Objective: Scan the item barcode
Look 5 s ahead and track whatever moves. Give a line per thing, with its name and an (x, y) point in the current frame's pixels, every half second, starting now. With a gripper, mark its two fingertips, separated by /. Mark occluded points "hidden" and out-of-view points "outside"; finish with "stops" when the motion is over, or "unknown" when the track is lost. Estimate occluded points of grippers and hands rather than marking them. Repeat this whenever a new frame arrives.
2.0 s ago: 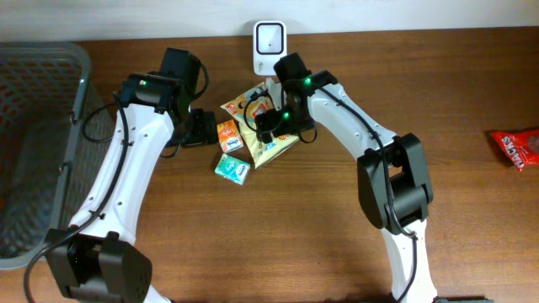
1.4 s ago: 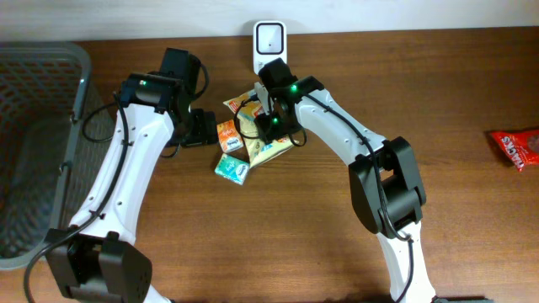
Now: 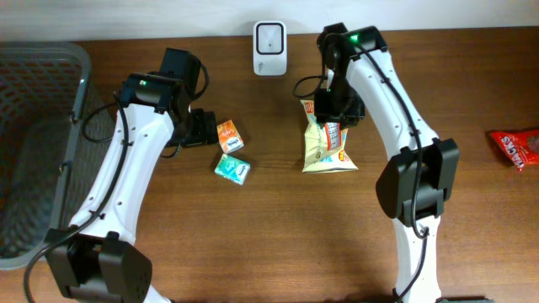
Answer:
yellow snack bag: (327, 137) (327, 137) (342, 147) (344, 149) (344, 149) (344, 149) (345, 147) (342, 144) (342, 143) (347, 143) (322, 136)
right gripper: (323, 123)/(337, 123) (316, 121)/(331, 121) (339, 132)/(354, 132) (329, 137)/(372, 135) (318, 136)/(371, 133) (316, 162)/(366, 153) (317, 176)/(354, 163) (299, 185)/(324, 175) (308, 180)/(327, 176) (317, 161)/(334, 157) (302, 139)/(313, 133)

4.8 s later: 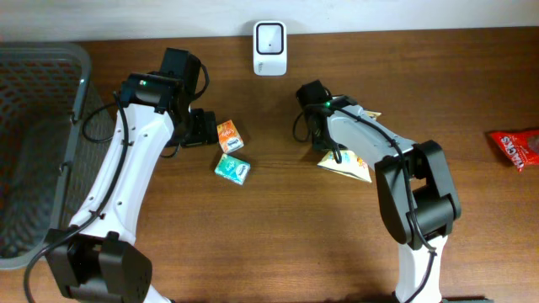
yellow snack bag: (349, 143) (280, 125) (289, 143) (317, 142) (335, 134) (310, 100) (285, 66) (271, 37) (277, 24) (395, 80) (512, 136)
right gripper: (323, 149)/(339, 146) (271, 123)/(275, 114) (283, 139)/(286, 130) (322, 125)/(325, 115) (347, 111)/(350, 100) (318, 97)/(320, 85) (288, 83)/(289, 71) (272, 66)/(274, 56) (275, 52)/(280, 44) outside outside

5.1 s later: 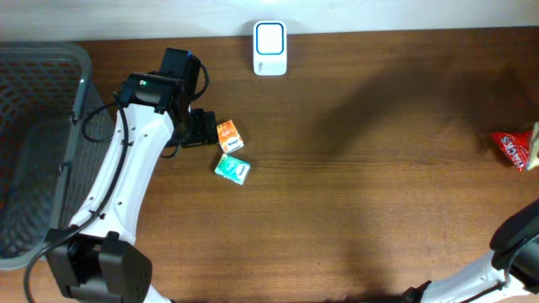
yellow snack bag: (536, 147) (531, 190) (524, 190) (524, 186) stops
teal tissue pack: (232, 169) (232, 169) (232, 169) (232, 169) (232, 169) (228, 172) (237, 169) (250, 164) (262, 159) (269, 157) (278, 156)
right gripper: outside outside (524, 172)/(515, 148) (366, 114)/(366, 93) (255, 144)/(257, 126) (234, 165)/(232, 150) (240, 164)/(243, 153) (249, 160)/(258, 154) (258, 156)/(273, 154) (277, 148)/(294, 148) (280, 150)/(298, 149)

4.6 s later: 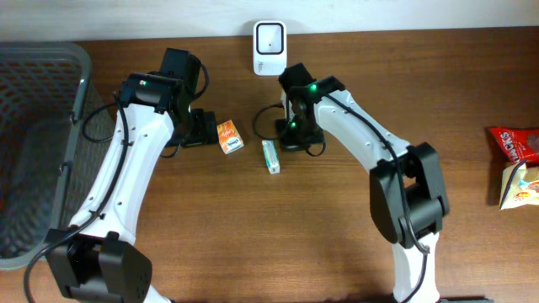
teal tissue pack: (270, 157) (280, 156) (289, 156) (289, 156) (287, 155) (283, 89) (283, 42) (281, 30) (275, 32) (269, 34) (267, 35)
right gripper: (281, 146)/(298, 146) (280, 151)/(299, 149) (278, 155)/(299, 152) (290, 159)/(286, 141) (291, 158)/(286, 140) (287, 99)/(283, 81) (282, 54)/(287, 42) (277, 40)/(287, 32) (271, 40)/(283, 33) (264, 40)/(279, 35) (263, 40)/(278, 35)

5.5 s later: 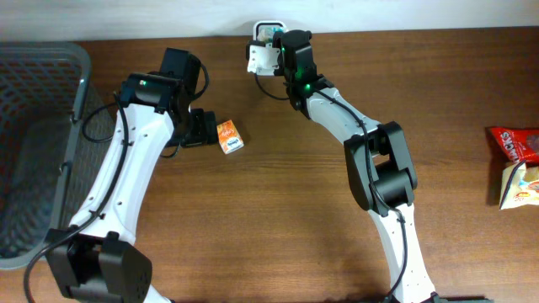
teal tissue pack: (269, 35) (269, 35) (344, 29) (410, 75) (477, 120) (531, 157) stops
orange tissue pack: (229, 136) (229, 136) (229, 136) (229, 136) (229, 136) (229, 136) (229, 136) (231, 138) (241, 146) (251, 155) (261, 162)
left gripper: (205, 141)/(205, 123) (205, 141)/(205, 123) (205, 141)/(205, 123) (205, 141)/(205, 123) (205, 141)/(205, 123) (205, 141)/(205, 123) (207, 141)/(207, 123) (213, 143)/(211, 125) (234, 148)/(225, 138) (255, 154)/(238, 150) (265, 153)/(244, 152)
right gripper: (264, 40)/(279, 35) (264, 40)/(280, 35) (340, 33)/(345, 19) (393, 54)/(388, 35) (446, 74)/(431, 51) (477, 90)/(456, 62) (421, 86)/(411, 57) (376, 83)/(376, 52) stops

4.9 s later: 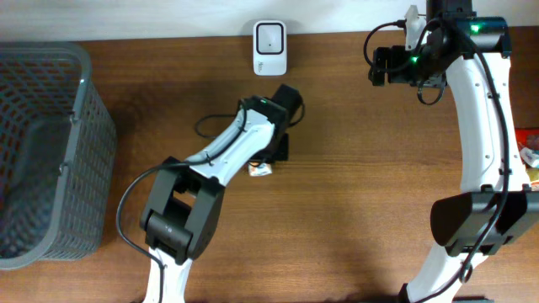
orange tissue pack: (259, 162) (266, 164) (270, 165) stops
left gripper: (272, 159)/(248, 160) (237, 131)/(225, 120) (207, 112)/(204, 93) (203, 111)/(200, 93) stops
right gripper: (376, 83)/(376, 52) (376, 83)/(376, 52) (371, 87)/(371, 56) (347, 106)/(350, 77) (291, 154)/(291, 129) (280, 159)/(279, 136) (274, 171)/(272, 148) (276, 168)/(274, 147) stops

